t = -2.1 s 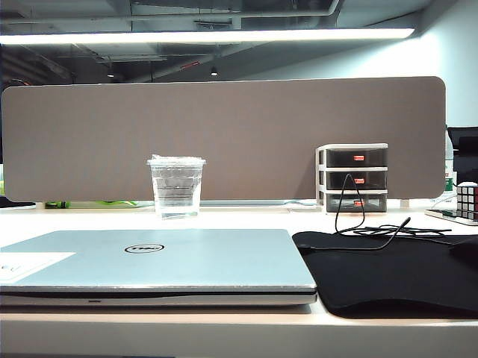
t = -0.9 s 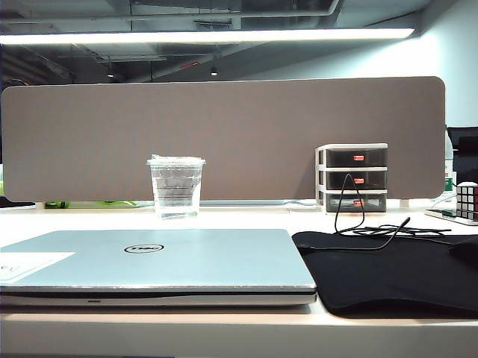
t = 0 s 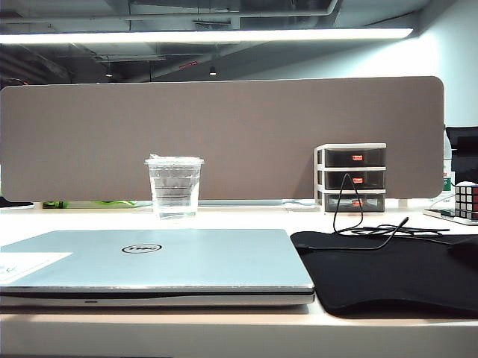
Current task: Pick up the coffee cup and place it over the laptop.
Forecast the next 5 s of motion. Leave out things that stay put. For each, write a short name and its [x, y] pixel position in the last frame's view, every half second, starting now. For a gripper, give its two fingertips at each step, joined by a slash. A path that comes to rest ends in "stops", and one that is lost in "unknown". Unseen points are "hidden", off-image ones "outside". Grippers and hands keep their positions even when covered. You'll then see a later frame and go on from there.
robot's left gripper: outside [2, 55]/[44, 35] [22, 104]/[55, 89] [46, 107]/[66, 94] [65, 150]/[82, 149] [74, 155]/[90, 157] [114, 171]/[124, 171] [144, 191]/[154, 193] [159, 194]/[170, 196] [176, 195]/[187, 197] [180, 189]/[191, 191]

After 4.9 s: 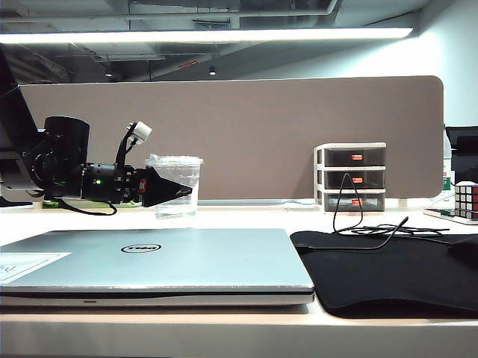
clear plastic lidded cup: [176, 186] [176, 186] [176, 187] [170, 155] [158, 144] [145, 180] [146, 184] [148, 187] stops
robot's left gripper: [180, 188]/[191, 191] [181, 186]/[190, 188] [184, 183]/[189, 183] [180, 144]/[185, 142] [167, 136]/[173, 132] [155, 177]/[161, 173] [151, 179]/[159, 175] [125, 175]/[130, 169] [91, 153]/[102, 143] [63, 124]/[71, 119] [39, 106]/[39, 105]

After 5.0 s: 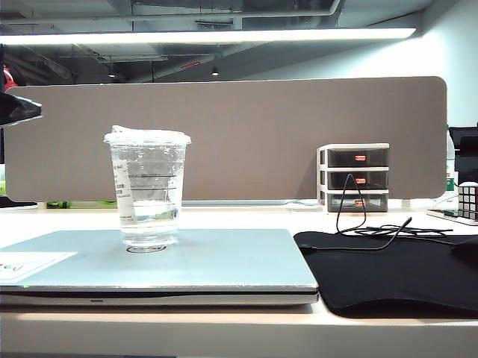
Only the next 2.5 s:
robot's left gripper: [37, 106]/[38, 106] [25, 107]/[26, 107] [1, 108]/[2, 107] outside outside outside

